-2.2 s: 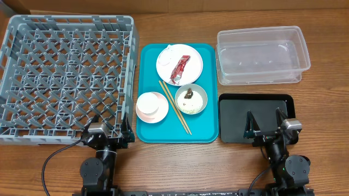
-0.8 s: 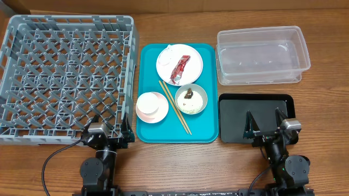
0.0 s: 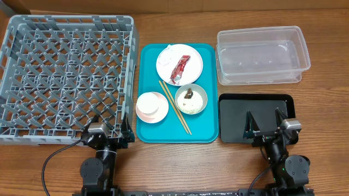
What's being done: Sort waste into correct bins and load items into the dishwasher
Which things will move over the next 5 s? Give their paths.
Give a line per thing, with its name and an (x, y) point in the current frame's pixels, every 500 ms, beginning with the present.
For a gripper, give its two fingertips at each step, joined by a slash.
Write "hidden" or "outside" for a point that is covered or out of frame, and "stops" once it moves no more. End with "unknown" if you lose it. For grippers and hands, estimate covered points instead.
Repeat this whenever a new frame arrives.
robot's left gripper: (98, 116)/(126, 114) (98, 116)/(126, 114) (98, 116)/(126, 114) (99, 116)/(126, 114) (98, 120)/(127, 118) (96, 120)/(125, 115) (97, 124)/(126, 118) (97, 124)/(126, 118) (92, 126)/(121, 118) (82, 126)/(110, 115) (82, 127)/(110, 115)
robot's right gripper: (248, 112)/(276, 109) (248, 112)/(276, 109) (248, 112)/(276, 109) (248, 112)/(275, 109) (249, 109)/(276, 108) (246, 94)/(275, 95) (243, 87)/(272, 89) (233, 78)/(262, 79) (191, 55)/(218, 52) (168, 65)/(192, 62) (174, 75)/(184, 76)

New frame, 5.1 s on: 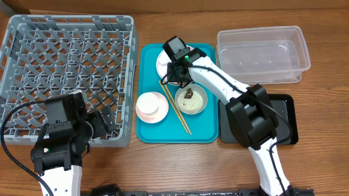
red wrapper: hidden hidden hidden (255, 61) (255, 61) (255, 61) (255, 61) (255, 61) (257, 61) (260, 61) (262, 61)
crumpled white napkin: (166, 56) (166, 56) (166, 56) (166, 56) (166, 56) hidden hidden hidden hidden hidden (240, 67)
robot's right gripper: (176, 75)/(181, 75) (190, 62)/(190, 62) (236, 32)/(248, 39) (193, 22)/(214, 27) (162, 42)/(183, 42) (160, 58)/(175, 57) (169, 61)/(169, 61) (199, 39)/(199, 39) (236, 41)/(250, 46) (261, 55)/(280, 64) (247, 78)/(267, 85)

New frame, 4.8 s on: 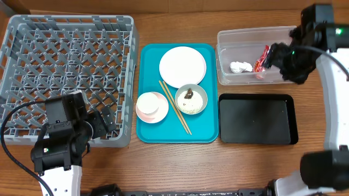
grey bowl: (191, 99) (191, 99) (191, 99) (192, 101) (199, 101) (213, 95) (226, 92) (239, 102) (249, 106) (254, 104) (253, 103)
white rice: (190, 102) (190, 102) (190, 102) (192, 104) (200, 104) (214, 97) (229, 94) (246, 107) (256, 122) stops
brown food scrap: (189, 94) hidden hidden hidden hidden hidden hidden (242, 101) hidden (268, 119) (268, 119)
robot's right gripper: (261, 68)/(281, 77) (205, 89)/(223, 88) (176, 106)/(189, 102) (177, 112)/(182, 110) (181, 110)/(182, 110) (185, 102)/(185, 102) (217, 84)/(217, 84) (233, 93)/(233, 94) (255, 96)/(255, 96) (260, 93)/(260, 93) (260, 93)/(260, 93)

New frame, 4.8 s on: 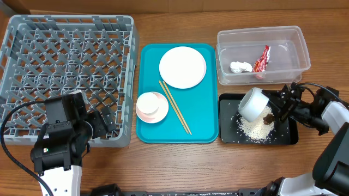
grey bowl: (254, 105) (251, 102) (249, 99) (248, 101) (246, 104) (241, 104) (204, 94) (192, 101) stops
robot's right gripper: (260, 93)/(260, 93) (258, 95)/(258, 95) (250, 94)/(250, 94) (230, 101)/(230, 101) (229, 103)/(229, 103) (225, 100)/(225, 100) (188, 97)/(188, 97) (177, 106)/(185, 102) (167, 95)/(179, 89) (154, 104)/(166, 99) (159, 106)/(162, 105)

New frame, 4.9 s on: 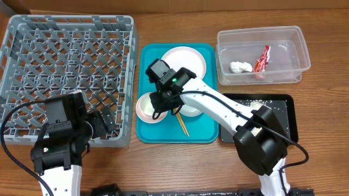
white cup: (150, 105) (159, 97) (161, 86) (163, 75) (163, 71) (161, 72) (149, 73) (107, 88) (81, 102) (78, 110) (79, 111)
robot's left gripper: (82, 127)/(110, 115) (83, 124)/(112, 113) (110, 97)/(133, 91) (151, 75)/(162, 84) (161, 73)/(169, 88) (163, 75)/(168, 86) (151, 78)/(161, 82) (95, 101)/(110, 96) (72, 116)/(89, 108) (69, 120)/(95, 108) (79, 101)/(104, 91)
robot's right gripper: (158, 107)/(163, 105) (171, 93)/(172, 93) (197, 67)/(197, 67) (181, 73)/(181, 73) (173, 77)/(173, 78) (173, 79)/(173, 80) (188, 77)/(194, 79) (242, 81)/(251, 84) (258, 79)/(267, 82) (258, 79)/(267, 82) (259, 81)/(267, 84)

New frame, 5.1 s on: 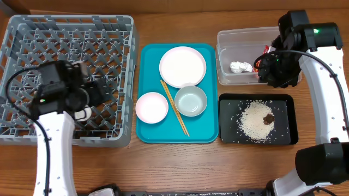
pink bowl: (152, 107) (152, 107) (152, 102) (151, 97) (147, 90) (125, 76) (104, 63) (99, 71) (95, 79) (91, 84) (90, 84)
robot's left gripper: (88, 96)/(114, 88) (143, 98)/(168, 104) (159, 117)/(174, 122) (166, 112)/(166, 112) (163, 88)/(163, 88) (124, 58)/(124, 58) (106, 60)/(106, 59) (94, 74)/(95, 68) (84, 88)/(87, 73) (71, 73)/(84, 61) (128, 67)/(154, 73)
robot's right gripper: (260, 81)/(268, 84) (280, 77)/(299, 88) (287, 77)/(306, 91) stops

